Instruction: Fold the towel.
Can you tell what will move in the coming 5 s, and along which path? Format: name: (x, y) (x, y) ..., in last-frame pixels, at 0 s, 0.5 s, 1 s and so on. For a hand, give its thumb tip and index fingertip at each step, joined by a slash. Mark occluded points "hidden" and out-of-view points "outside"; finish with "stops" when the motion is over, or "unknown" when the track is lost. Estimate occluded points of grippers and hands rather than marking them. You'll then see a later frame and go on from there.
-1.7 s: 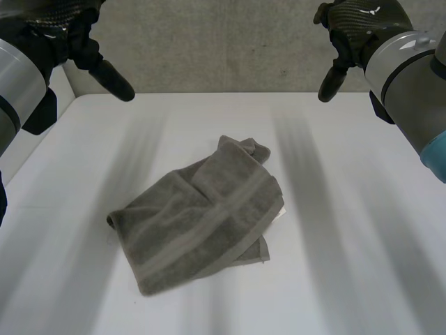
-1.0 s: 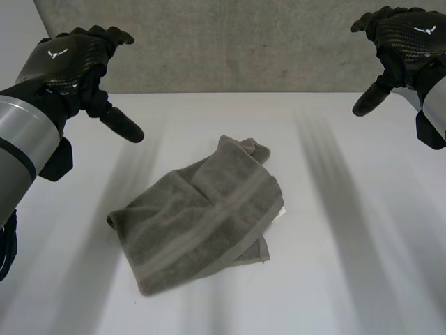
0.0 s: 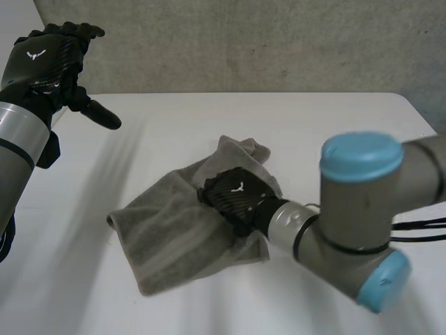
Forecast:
gray towel: (201, 217) (253, 198) (305, 179) (272, 200) (240, 220) (242, 215) (235, 206) (227, 195) (220, 194) (220, 162) (237, 37)
left hand: (116, 124)/(102, 33) (135, 148)/(128, 64) (154, 172)/(153, 96) (166, 189)/(172, 115) (177, 207)/(190, 134) (196, 240)/(214, 185) (188, 217)/(201, 180) (175, 179)/(178, 161) (155, 179)/(159, 164) (123, 185)/(130, 173) outside
right hand: (236, 231)/(201, 196) (286, 196)/(266, 169) (337, 161)/(330, 142) (308, 184)/(284, 147) (279, 207)/(238, 152) (284, 281)/(244, 237) (273, 272)/(237, 230) (259, 242)/(229, 199) (256, 219)/(236, 197) (319, 194)/(300, 176) outside

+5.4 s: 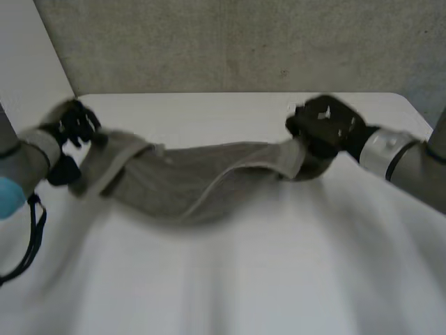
gray towel: (197, 172) (216, 182) (217, 187) (217, 187) (223, 187) (216, 186) (223, 187) (221, 188) (221, 188) (222, 187) (223, 185)
left hand: (103, 140)/(98, 129) (109, 184)/(105, 174) (105, 160)/(90, 106) (122, 245)/(166, 192) (120, 220)/(149, 193) (111, 191)/(121, 167) (106, 198)/(118, 173) (90, 186)/(103, 170) (96, 228)/(112, 197) (97, 235)/(114, 201) (96, 230)/(113, 197)
right hand: (309, 146)/(293, 133) (339, 178)/(324, 163) (341, 191)/(323, 175) (344, 197)/(323, 179) (342, 200)/(323, 181) (343, 200)/(323, 177) (361, 189)/(341, 153) (370, 206)/(337, 165) (352, 250)/(316, 207) (350, 249)/(318, 211) (352, 236)/(327, 206)

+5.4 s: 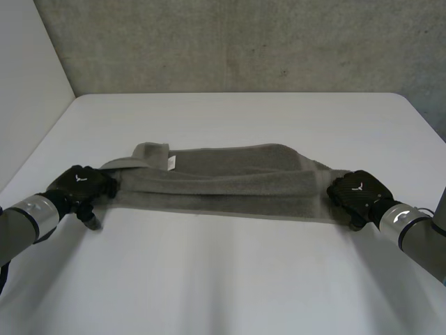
gray towel: (224, 184) (224, 182) (224, 182) (227, 184) (227, 184) (227, 184) (226, 183) (238, 171) (239, 172) (244, 172) (242, 177)
left hand: (95, 225)/(112, 195) (97, 226)/(113, 195) (98, 227)/(114, 195) (98, 228)/(114, 195) (98, 229)/(114, 196) (98, 231)/(115, 196) (98, 231)/(116, 196) (99, 229)/(120, 191) (102, 214)/(120, 180) (104, 189)/(120, 167) (99, 174)/(109, 158)
right hand: (354, 226)/(334, 201) (353, 219)/(335, 198) (356, 207)/(340, 188) (368, 184)/(358, 168) (364, 205)/(354, 182) (371, 220)/(362, 184) (361, 211)/(353, 194) (394, 174)/(391, 162) (390, 177)/(387, 167) (390, 178)/(386, 167) (389, 185)/(379, 173)

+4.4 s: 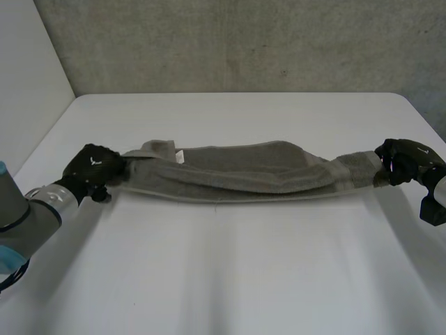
gray towel: (244, 173) (242, 172) (242, 195) (233, 174) (223, 97) (224, 136) (233, 162) (237, 182) (230, 86) (251, 83) (250, 147)
left hand: (107, 198)/(125, 175) (98, 167)/(108, 151) (105, 203)/(116, 188) (111, 142)/(121, 129) (94, 45)/(101, 33) (104, 130)/(108, 118) (81, 158)/(84, 146) (96, 163)/(101, 151) outside (93, 81)/(99, 75) (104, 155)/(106, 141)
right hand: (389, 179)/(385, 169) (391, 179)/(384, 168) (378, 210)/(360, 196) (364, 134)/(349, 120) (357, 49)/(348, 33) (349, 134)/(335, 120) (408, 152)/(399, 135) (407, 180)/(393, 165) (365, 59)/(358, 40) (374, 97)/(361, 82) (380, 175)/(365, 161)

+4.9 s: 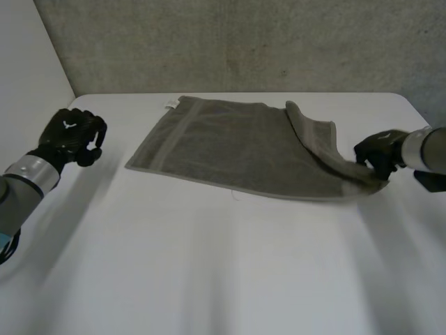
left hand: (98, 152)/(98, 144) (127, 164)/(139, 125) (140, 167)/(152, 133) (149, 170)/(162, 141) (145, 174)/(157, 146) (144, 175)/(156, 148) (145, 174)/(156, 148) (147, 172)/(157, 151) (149, 168)/(156, 154) (150, 170)/(157, 158) (150, 171)/(157, 159)
right hand: (377, 177)/(361, 163) (392, 169)/(381, 153) (388, 178)/(376, 163) (385, 186)/(372, 171) (384, 190)/(370, 174) (383, 193)/(369, 177) (382, 196)/(368, 179) (381, 196)/(367, 180) stops

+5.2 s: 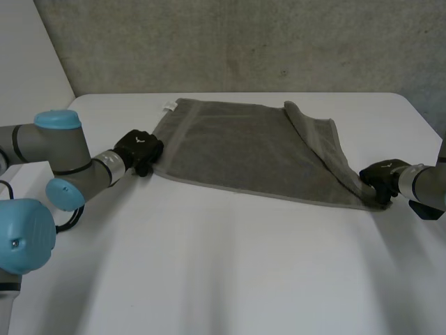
gray towel: (254, 152) (258, 168) (262, 183) (266, 199) (264, 200) (264, 200) (265, 200) (265, 196) (266, 190) (269, 187) (262, 193)
left hand: (150, 170)/(157, 158) (135, 189)/(144, 173) (121, 208)/(131, 187) (107, 228)/(118, 201) (119, 247)/(142, 212) (126, 250)/(153, 212) (137, 225)/(151, 198) (132, 215)/(140, 201) (113, 202)/(119, 187) (104, 190)/(107, 175) (98, 206)/(100, 191)
right hand: (380, 200)/(366, 184) (399, 212)/(382, 196) (417, 225)/(399, 208) (436, 237)/(415, 220) (425, 237)/(403, 217) (422, 241)/(399, 221) (419, 244)/(396, 224) (422, 235)/(401, 216) (429, 200)/(415, 178) (433, 166)/(422, 142) outside

